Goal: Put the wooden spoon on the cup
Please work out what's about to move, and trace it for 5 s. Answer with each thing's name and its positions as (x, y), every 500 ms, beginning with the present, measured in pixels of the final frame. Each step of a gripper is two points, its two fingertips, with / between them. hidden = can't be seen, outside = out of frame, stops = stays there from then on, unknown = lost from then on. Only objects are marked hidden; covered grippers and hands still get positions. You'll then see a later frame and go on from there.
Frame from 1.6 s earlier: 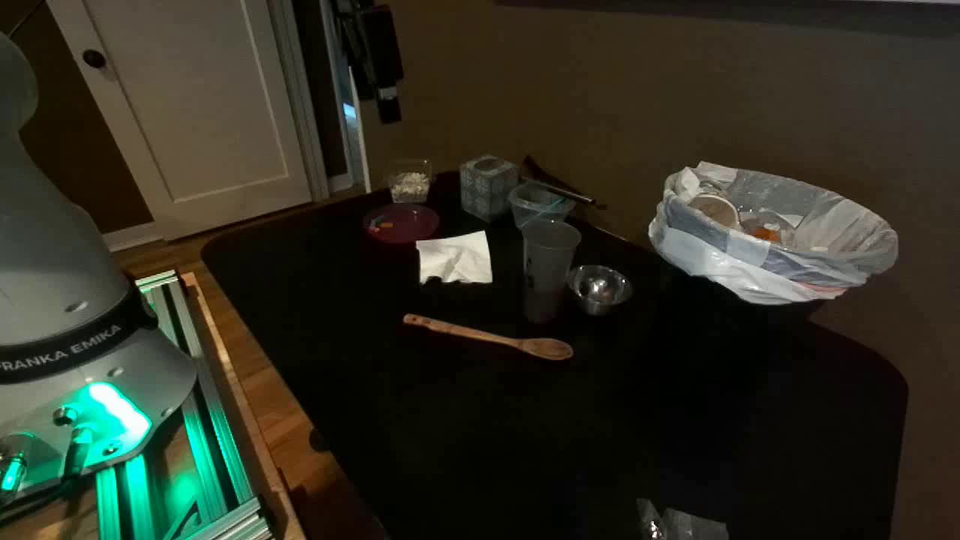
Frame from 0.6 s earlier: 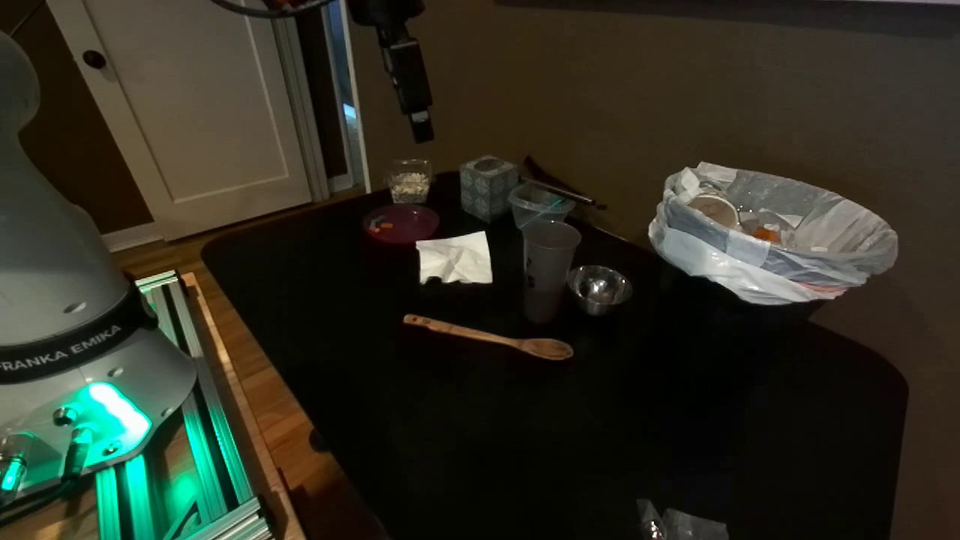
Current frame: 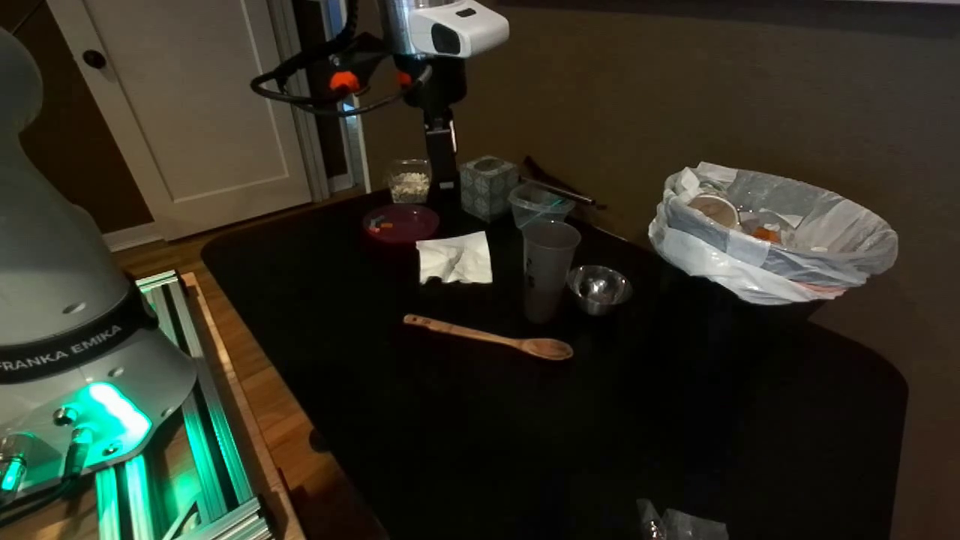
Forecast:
gripper: (451, 201)/(448, 169) (453, 209)/(456, 178) (447, 264)/(460, 233) (454, 286)/(466, 254) (471, 306)/(481, 273) (472, 322)/(478, 285) (482, 328)/(484, 291) (479, 332)/(479, 297) (480, 337)/(483, 308) (481, 342)/(485, 319) (486, 335)/(488, 328)

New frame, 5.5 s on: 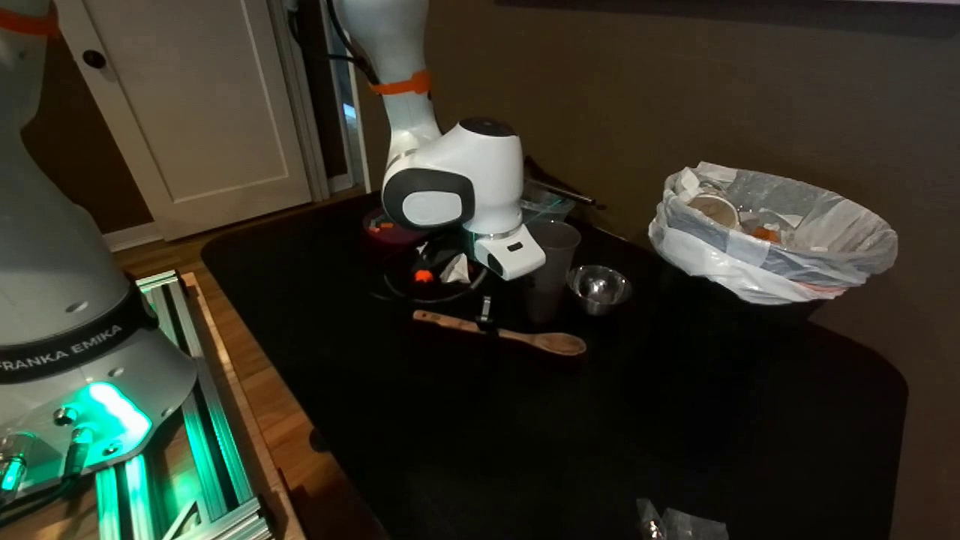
wooden spoon: (501, 333) (505, 329) (497, 305) (488, 280) (493, 248) (502, 215) (510, 181) (515, 177) (514, 165) (529, 163) (540, 191)
gripper: (493, 336)/(495, 328) (494, 331)/(497, 323) (477, 313)/(481, 306) (475, 281)/(478, 275) (492, 275)/(494, 269) (544, 241)/(541, 238) (526, 181)/(519, 180) (527, 182)/(522, 182) (521, 166)/(512, 166) (547, 163)/(536, 163) (559, 200)/(549, 198)

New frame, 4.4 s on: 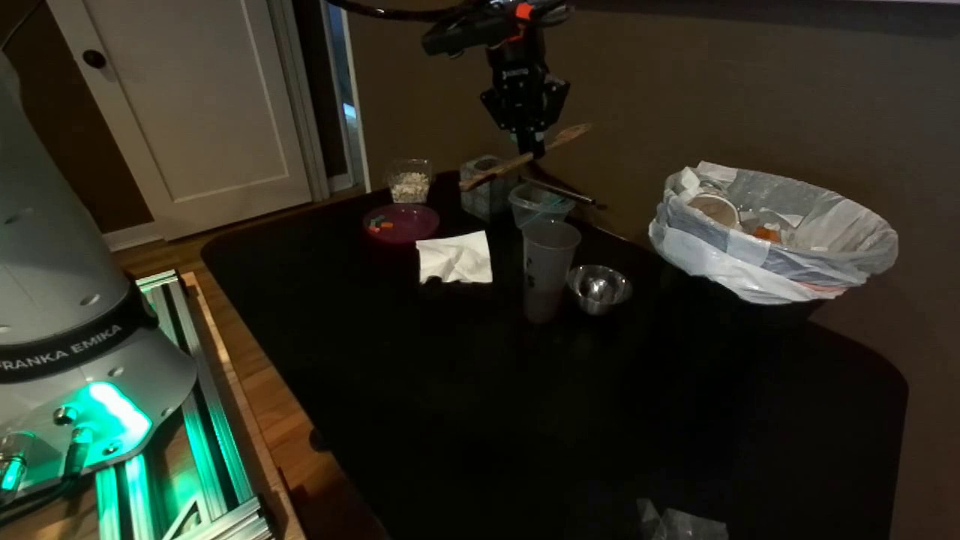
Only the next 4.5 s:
wooden spoon: (526, 158) (538, 185) (549, 213) (549, 217) (549, 222) (550, 226) stops
gripper: (540, 158)/(530, 158) (559, 194)/(549, 193) (559, 212)/(549, 210) (558, 231)/(549, 228) (556, 225)/(547, 223) (560, 224)/(551, 222) (564, 228)/(554, 226) (566, 235)/(551, 232) (580, 224)/(539, 215) (582, 179)/(531, 176)

